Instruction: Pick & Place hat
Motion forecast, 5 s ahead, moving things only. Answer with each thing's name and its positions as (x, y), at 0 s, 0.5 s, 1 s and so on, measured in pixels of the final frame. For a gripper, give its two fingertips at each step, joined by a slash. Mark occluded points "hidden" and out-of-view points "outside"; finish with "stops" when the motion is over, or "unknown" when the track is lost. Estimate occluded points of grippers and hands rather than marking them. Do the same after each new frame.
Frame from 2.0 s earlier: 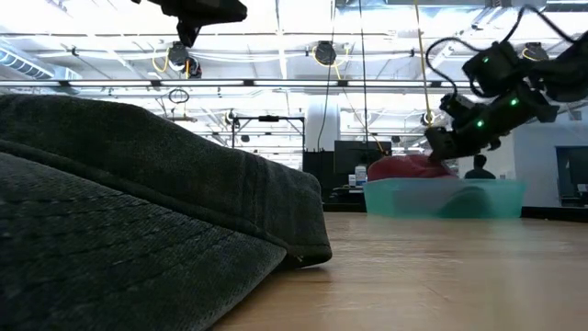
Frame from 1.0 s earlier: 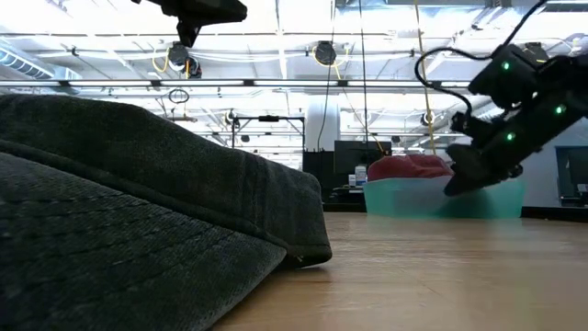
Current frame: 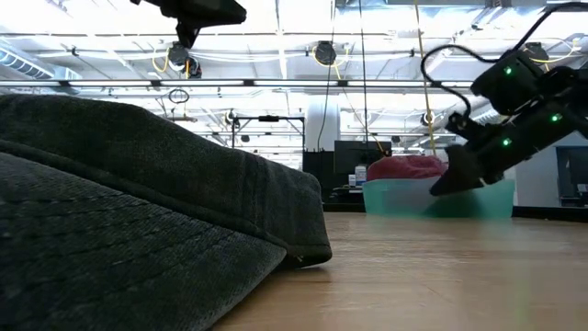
dark grey denim cap: (129, 213) (129, 213) (129, 213) (129, 213) (129, 213) (129, 213) (129, 215) (150, 182) (178, 135) (206, 88) (185, 89)
robot's left gripper: (247, 17)/(247, 15) (245, 23)/(245, 21) outside outside (217, 98)/(174, 54) (83, 48)/outside (75, 128)/outside (95, 179)/outside (106, 177)/(101, 177) (198, 67)/(195, 67) (173, 78)/(172, 78)
robot's right gripper: (432, 192)/(432, 192) (415, 164)/(415, 165) (416, 164)/(416, 164) (405, 139)/(405, 140) (401, 72)/(401, 72) (400, 78)/(400, 79) (398, 102)/(398, 103) (399, 105)/(399, 106) (399, 104)/(399, 105) (399, 105)/(399, 106) (400, 110)/(400, 110)

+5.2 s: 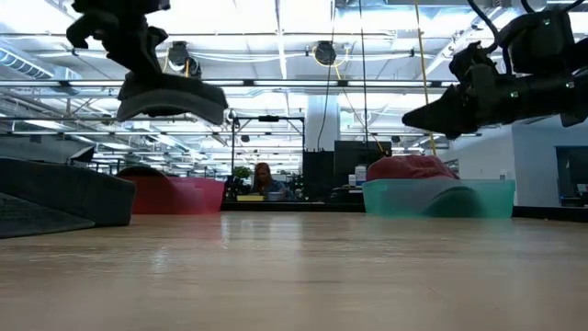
dark grey denim cap: (172, 97) (149, 121) (154, 152) (152, 167) (152, 167) (152, 167) (152, 167) (152, 167) (152, 167) (161, 157) (165, 149)
robot's left gripper: (166, 86)/(166, 86) (153, 110)/(153, 111) (159, 137)/(159, 137) (164, 140)/(162, 144) (182, 132)/(174, 138) (164, 154)/(149, 173) (158, 151)/(147, 172) (154, 154)/(149, 171) (150, 156)/(148, 162) (157, 132)/(157, 134) (155, 102)/(156, 103)
robot's right gripper: (402, 121)/(401, 121) (404, 122)/(404, 123) (404, 121)/(404, 122) (405, 128)/(405, 128) (406, 129)/(405, 129) (406, 129)/(406, 130) (407, 131)/(406, 131) (407, 132)/(407, 133) stops

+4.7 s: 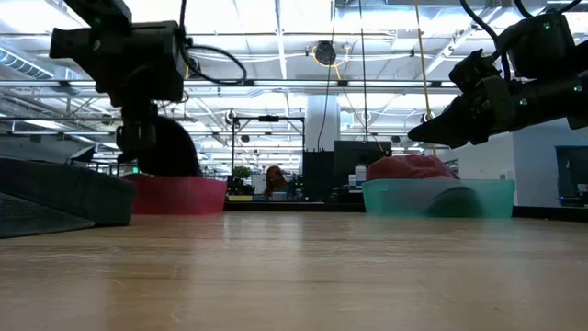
dark grey denim cap: (166, 153) (163, 148) (149, 165) (152, 170) (152, 172) (159, 174) (159, 174) (159, 175) (158, 186) (159, 189) (161, 191)
robot's left gripper: (157, 120)/(157, 121) (157, 112)/(157, 113) (142, 142)/(142, 143) (135, 156)/(135, 158) (138, 157)/(139, 165) (158, 154)/(167, 159) (162, 120)/(174, 125) (154, 157)/(163, 157) (142, 173)/(147, 175) (147, 181)/(149, 181) (150, 193)/(152, 193)

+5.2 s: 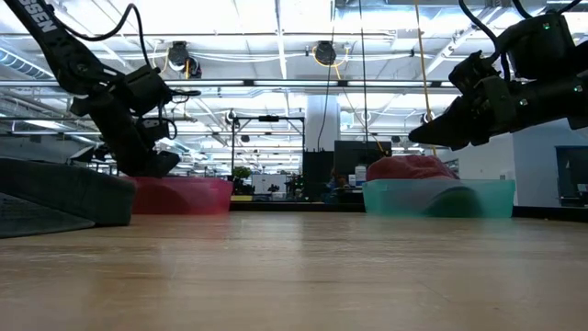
dark grey denim cap: (48, 198) (48, 198) (48, 198) (48, 198) (48, 198) (48, 198) (48, 198) (51, 199) (65, 195) (104, 168) (143, 141)
robot's left gripper: (148, 195)/(150, 196) (157, 184)/(159, 185) (166, 147)/(167, 147) (181, 123)/(180, 121) (158, 112)/(157, 110) (119, 132)/(117, 130) (34, 162)/(13, 145) outside (3, 194)/outside (60, 138)/(59, 138) (136, 115)/(136, 116)

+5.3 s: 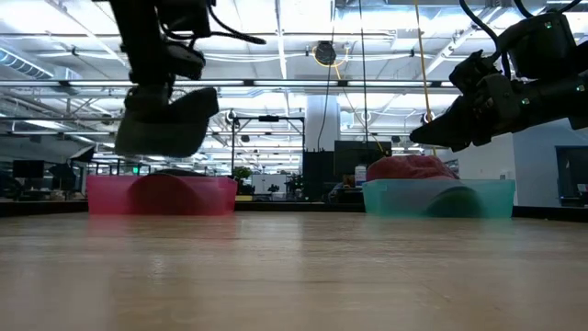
dark grey denim cap: (166, 125) (166, 139) (165, 152) (164, 163) (164, 163) (164, 163) (164, 163) (165, 161) (170, 158) (172, 159) (168, 168)
robot's left gripper: (163, 118)/(163, 120) (168, 136)/(168, 138) (187, 136)/(186, 138) (178, 137)/(176, 138) (168, 130)/(162, 134) (152, 138)/(141, 163) (145, 143)/(144, 169) (141, 152)/(143, 164) (167, 131)/(167, 132) (159, 142)/(160, 144) (160, 154)/(163, 163)

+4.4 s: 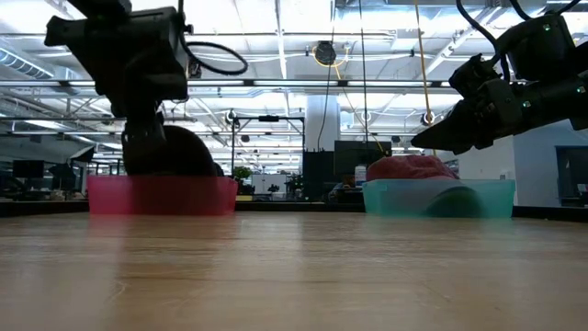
dark grey denim cap: (167, 188) (167, 188) (167, 188) (162, 190) (157, 191) stops
dark grey denim cap: (173, 157) (168, 167) (168, 169) (164, 173) (160, 177) stops
robot's left gripper: (162, 138)/(163, 141) (157, 153)/(159, 160) (160, 151)/(161, 162) (187, 102)/(192, 109) (179, 162)/(189, 161) (164, 174)/(173, 177) (182, 158)/(189, 160) (131, 158)/(142, 162) (146, 172)/(156, 178) (146, 167)/(154, 174) (128, 148)/(139, 152)

